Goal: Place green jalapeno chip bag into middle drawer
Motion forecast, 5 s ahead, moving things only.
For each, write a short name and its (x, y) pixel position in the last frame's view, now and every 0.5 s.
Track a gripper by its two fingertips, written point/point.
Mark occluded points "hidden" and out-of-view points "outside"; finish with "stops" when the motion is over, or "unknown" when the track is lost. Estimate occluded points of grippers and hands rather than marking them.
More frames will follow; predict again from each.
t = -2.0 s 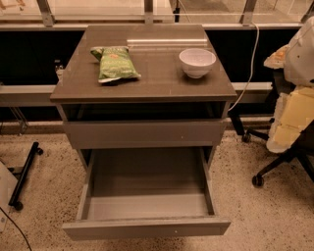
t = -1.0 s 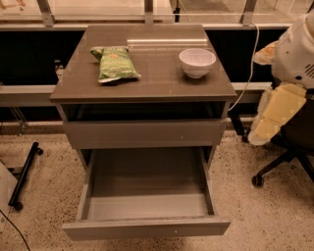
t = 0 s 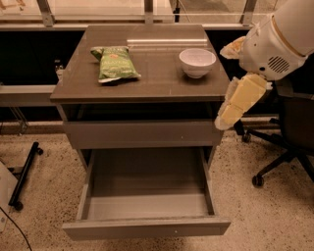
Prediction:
robot gripper: (220, 125)/(222, 53) (207, 125)/(213, 54) (179, 120)/(193, 55) (149, 111)/(169, 55) (133, 104)/(156, 54) (123, 99)/(148, 53) (113, 94)/(141, 52) (105, 86)/(131, 50) (101, 81)/(126, 49) (98, 79)/(123, 49) (96, 77)/(121, 50)

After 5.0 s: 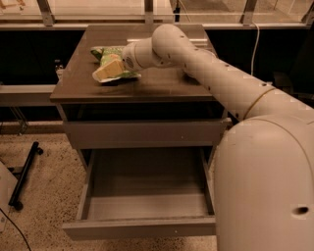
green jalapeno chip bag: (115, 64) (114, 63) (114, 60) (113, 59) (110, 73) (110, 111) (110, 153) (116, 162) (117, 165) (129, 169) (142, 173)
robot gripper: (96, 77)/(121, 50) (98, 73)/(118, 54) (101, 69)/(116, 56) (106, 64)/(118, 51) (109, 77)/(121, 63) (110, 119)/(122, 104) (110, 162)/(121, 149) (117, 171)/(127, 157) (117, 172)/(128, 159) (128, 175)/(138, 164) (140, 178)/(150, 169)

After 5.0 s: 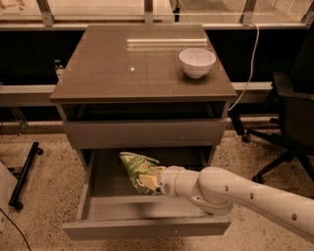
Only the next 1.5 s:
green jalapeno chip bag: (142, 173) (155, 177) (157, 183) (156, 188)
robot gripper: (140, 178)/(150, 169) (153, 182)/(162, 174) (158, 188)/(170, 180) (161, 192)/(175, 184)

